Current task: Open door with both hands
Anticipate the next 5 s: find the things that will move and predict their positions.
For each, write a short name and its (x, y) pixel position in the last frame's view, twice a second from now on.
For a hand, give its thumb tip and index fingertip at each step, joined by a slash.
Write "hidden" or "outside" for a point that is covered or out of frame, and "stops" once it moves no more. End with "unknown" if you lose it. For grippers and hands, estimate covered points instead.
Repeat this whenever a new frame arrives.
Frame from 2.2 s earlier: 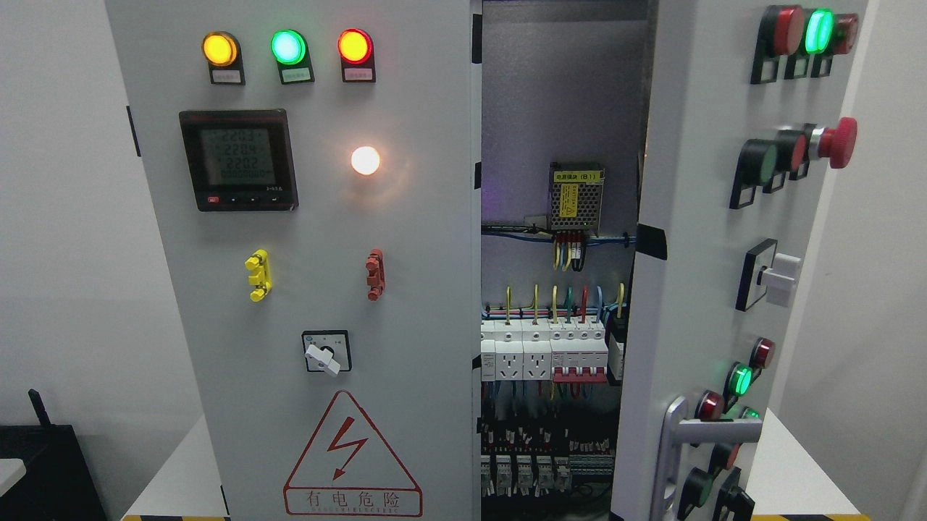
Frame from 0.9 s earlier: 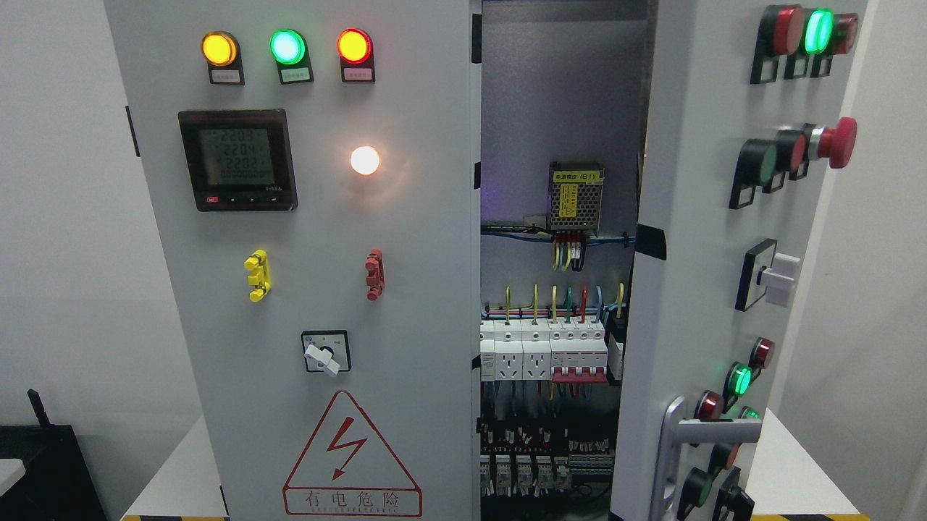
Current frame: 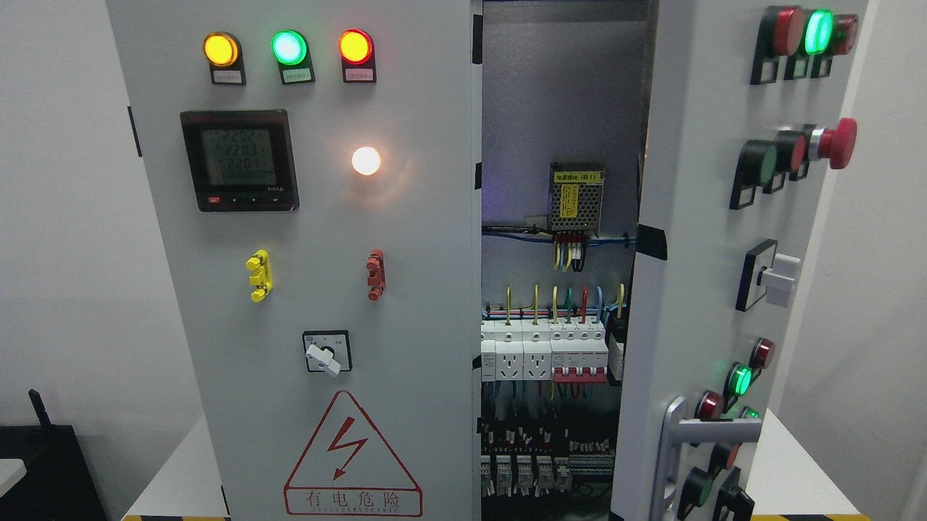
left robot hand: outside outside outside outside outside outside (0, 453)/(55, 437) (0, 363)/(110, 367) (0, 287)/(170, 309) (20, 230)/(224, 263) (98, 228)/(285, 263)

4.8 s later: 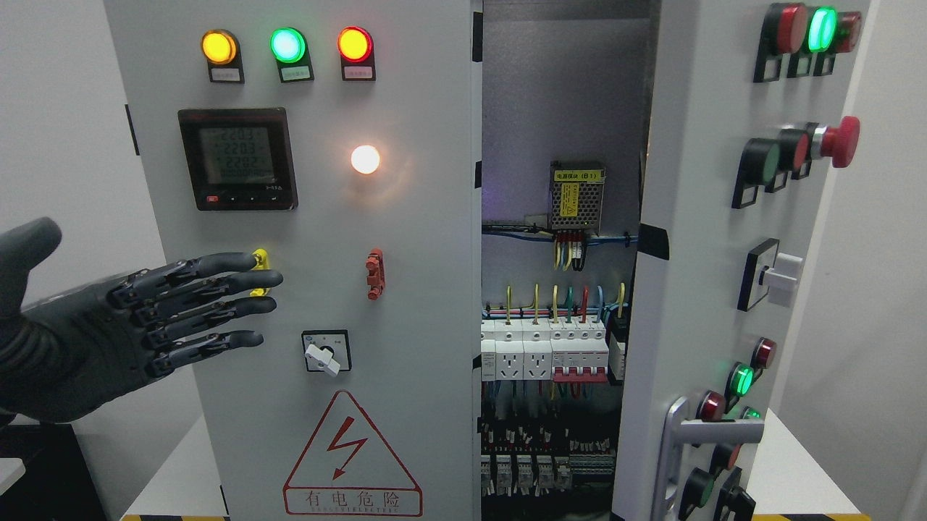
grey cabinet door with push buttons and lever handle: (736, 258) (736, 258) (736, 258) (736, 258) (736, 258) (736, 258) (745, 258) (765, 259) (816, 265) (855, 275) (870, 281)
left robot hand: (51, 229)/(252, 260) (173, 227)/(339, 268) (295, 226)/(426, 275) (386, 219)/(503, 276) (470, 210)/(575, 271) (554, 201)/(647, 266) (598, 197)/(677, 267) (639, 196)/(720, 271) (706, 205)/(794, 286) (797, 211)/(895, 299) (922, 228)/(926, 318)

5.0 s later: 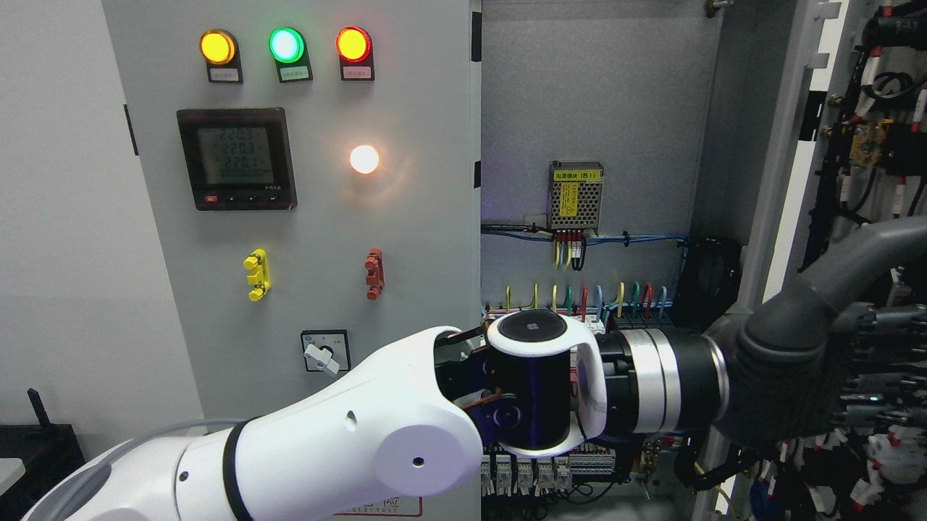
left robot hand: (924, 229)/(926, 318) (926, 239)/(926, 330) (926, 226)/(926, 320) (926, 222)/(926, 317) (926, 226)/(926, 320) (926, 212)/(926, 297) (800, 210)/(859, 290) (634, 257)/(726, 327) (463, 335)/(560, 388) (387, 379)/(484, 427) outside

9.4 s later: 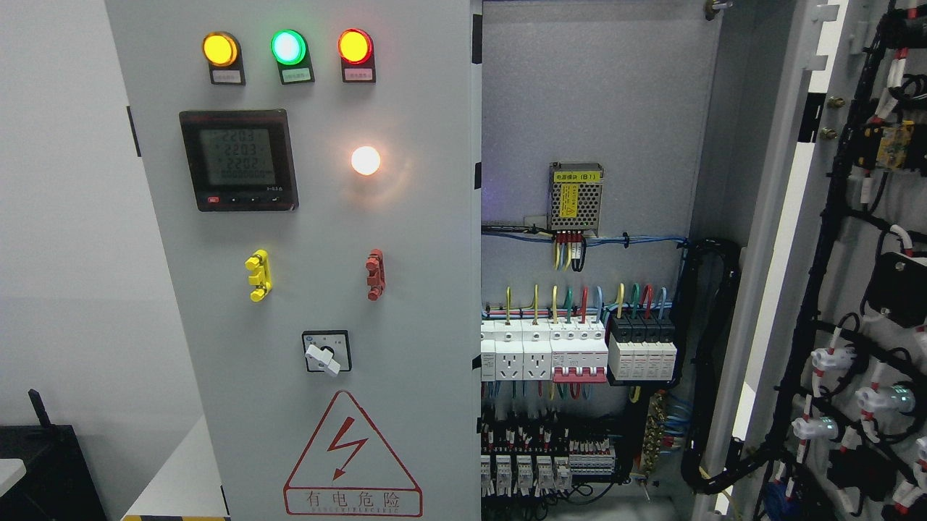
right robot hand: outside outside outside outside (595, 501)/(560, 466) (570, 467)/(540, 437) (557, 447)/(528, 423) (548, 431)/(517, 412) (539, 417)/(507, 403) (532, 412)/(498, 399) (523, 407)/(488, 397)

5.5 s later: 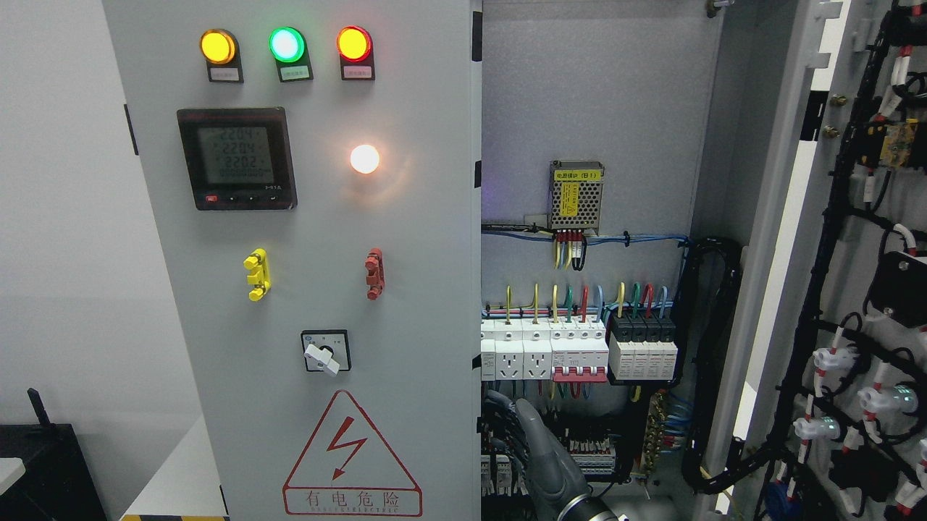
right robot hand: (521, 404)/(484, 394) (517, 405)/(478, 395) (516, 402)/(477, 391) (514, 400)/(475, 391) (513, 398)/(473, 390) (516, 394)/(474, 389) (520, 391)/(474, 387) (519, 389)/(472, 386) (514, 389)/(469, 386) stops

